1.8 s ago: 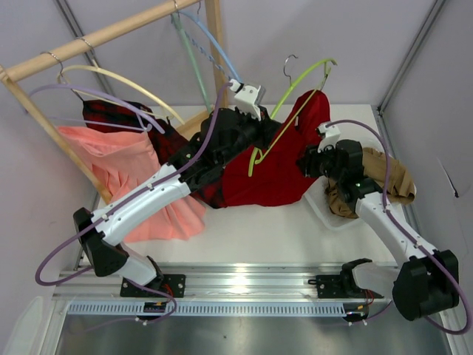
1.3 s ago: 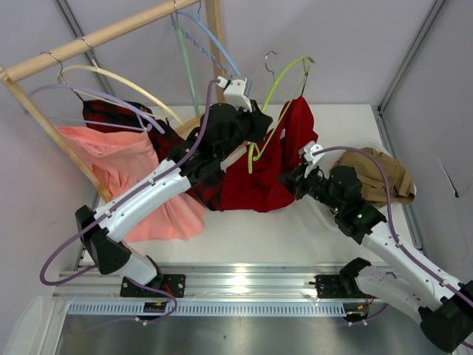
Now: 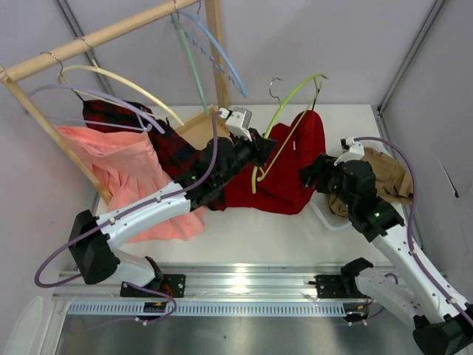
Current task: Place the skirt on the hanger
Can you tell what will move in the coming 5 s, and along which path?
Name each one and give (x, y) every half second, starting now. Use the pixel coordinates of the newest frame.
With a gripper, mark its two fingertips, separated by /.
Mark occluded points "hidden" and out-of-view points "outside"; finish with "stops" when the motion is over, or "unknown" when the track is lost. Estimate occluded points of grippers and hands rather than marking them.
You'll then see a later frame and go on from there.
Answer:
lime green hanger: (285, 126) (285, 125) (281, 124) (275, 134) (275, 132) (277, 131) (276, 129) (275, 128) (274, 127) (276, 131) (285, 131)
robot's left gripper: (274, 141)/(276, 141) (273, 139)/(275, 140) (269, 135)/(271, 136) (265, 147)/(267, 148) (262, 145)/(264, 145) (264, 149)/(266, 149) (263, 148)/(264, 149) (260, 147)/(262, 148) (258, 147)/(260, 147) (262, 150)/(264, 151) (272, 149)/(274, 150)
robot's right gripper: (300, 170)/(316, 173) (286, 174)/(300, 175) (267, 190)/(267, 190) (260, 211)/(265, 208) (274, 193)/(297, 183) (295, 176)/(316, 178) (274, 176)/(287, 175) (251, 188)/(265, 183) (269, 172)/(287, 170) (289, 153)/(307, 152) (273, 130)/(288, 131)

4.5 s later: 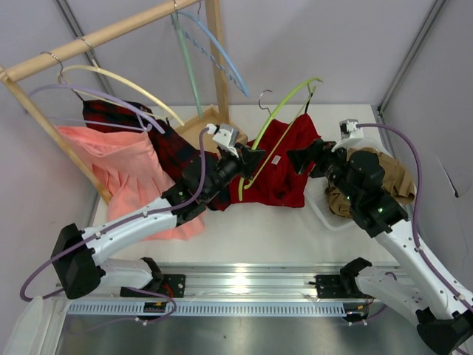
lime green hanger: (276, 131) (286, 131) (293, 124) (301, 122) (309, 125) (321, 132) (326, 132) (328, 133) (332, 137) (339, 148) (345, 158)
red skirt: (276, 166) (278, 167) (282, 164) (284, 161) (285, 161) (289, 160) (290, 159) (290, 158) (291, 159) (292, 165) (293, 170)
robot's left gripper: (262, 150)/(264, 151) (273, 149)/(275, 150) (277, 150)/(279, 151) (266, 149)/(277, 156) (237, 152)/(255, 159) (265, 157)/(283, 160) (273, 174)/(288, 178) (268, 193)/(268, 193) (257, 172)/(257, 172) (270, 201)/(270, 201) (283, 217)/(283, 217)
robot's right gripper: (288, 151)/(307, 150) (271, 130)/(286, 131) (265, 131)/(273, 131) (275, 135)/(275, 135) (282, 140)/(283, 140) (295, 148)/(295, 148) (299, 147)/(300, 147) (300, 148)/(300, 148) (303, 146)/(303, 146) (306, 152)/(306, 152) (319, 168)/(320, 168)

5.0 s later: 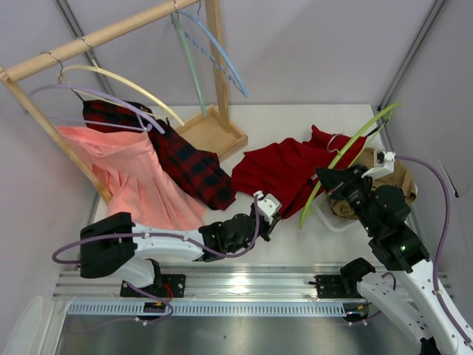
lime green hanger: (345, 158) (344, 159) (339, 155) (334, 155) (336, 163) (333, 170) (330, 177) stops
robot's left gripper: (282, 215)/(282, 215) (288, 225)/(288, 225) (284, 226)/(284, 226) (281, 222)/(281, 222) (277, 221)/(278, 221) (270, 204)/(285, 213) (281, 199)/(296, 212) (287, 213)/(299, 224) (295, 226)/(307, 235) (288, 210)/(300, 215) (279, 210)/(288, 213)
robot's right gripper: (319, 167)/(319, 168) (320, 169)/(320, 169) (313, 163)/(313, 163) (306, 164)/(307, 164) (311, 185)/(311, 185) (307, 201)/(308, 201) stops

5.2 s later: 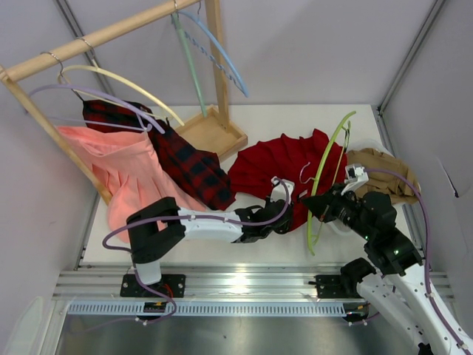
lime green hanger: (326, 176) (327, 176) (329, 175) (331, 171) (334, 171) stops
robot's left gripper: (280, 213)/(289, 216) (282, 217)/(289, 221) (278, 218)/(278, 218) (281, 208)/(281, 208) (292, 212)/(297, 217) (305, 219)/(312, 228) (296, 211)/(304, 216) (295, 215)/(303, 219) (292, 213)/(300, 220) (288, 215)/(294, 223) (290, 221)/(290, 222)
robot's right gripper: (303, 198)/(304, 198) (303, 197)/(303, 197) (306, 194)/(306, 194) (305, 178)/(306, 178) (308, 184)/(309, 184) (312, 192)/(312, 192) stops

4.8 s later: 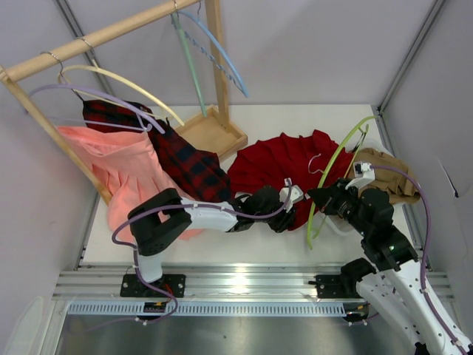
lime green hanger: (336, 175) (336, 173) (334, 168) (332, 166) (332, 166) (332, 166) (332, 166) (333, 165) (335, 164) (336, 166) (336, 168)
robot's left gripper: (288, 218)/(292, 225) (287, 221)/(287, 221) (289, 221)/(289, 221) (290, 226)/(290, 226) (292, 226)/(292, 226) (293, 227)/(293, 227) (293, 227)/(293, 227) (298, 224)/(298, 224) (301, 221)/(301, 221) stops
robot's right gripper: (310, 190)/(310, 190) (311, 188)/(311, 188) (309, 177)/(309, 177) (308, 172)/(308, 172) (307, 172)/(307, 172) (306, 173)/(306, 173) (306, 174)/(306, 174) (308, 174)/(308, 175) (310, 174)/(310, 174) stops

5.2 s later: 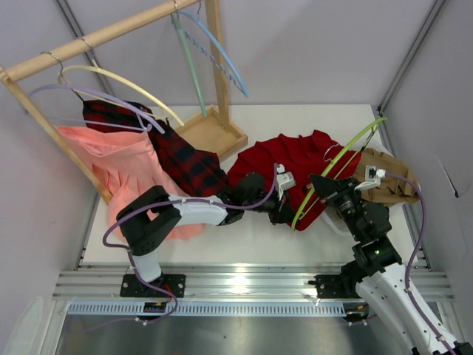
lime green hanger: (336, 168) (336, 167) (336, 167) (334, 168) (331, 170) (329, 168) (318, 140) (301, 102) (289, 116) (285, 128) (285, 136)
red skirt: (294, 175) (294, 174) (294, 174) (294, 174) (294, 174) (296, 174) (293, 163) (283, 147) (269, 160) (266, 172) (268, 178)
robot's left gripper: (299, 219)/(299, 219) (298, 219)/(298, 219) (297, 220)/(297, 220) (298, 218)/(298, 218) (294, 214)/(299, 217) (285, 197)/(295, 207) (254, 159)/(274, 179) (237, 126)/(262, 147) (229, 69)/(259, 85) (241, 79)/(262, 107) (240, 64)/(256, 101)
robot's right gripper: (312, 175)/(312, 175) (311, 175)/(311, 175) (309, 176)/(309, 176) (315, 174)/(315, 174) (309, 175)/(309, 175) (310, 172)/(310, 172) (301, 146)/(302, 147) (284, 102)/(284, 102) (276, 112)/(276, 112) (278, 133)/(278, 133) (279, 140)/(279, 140)

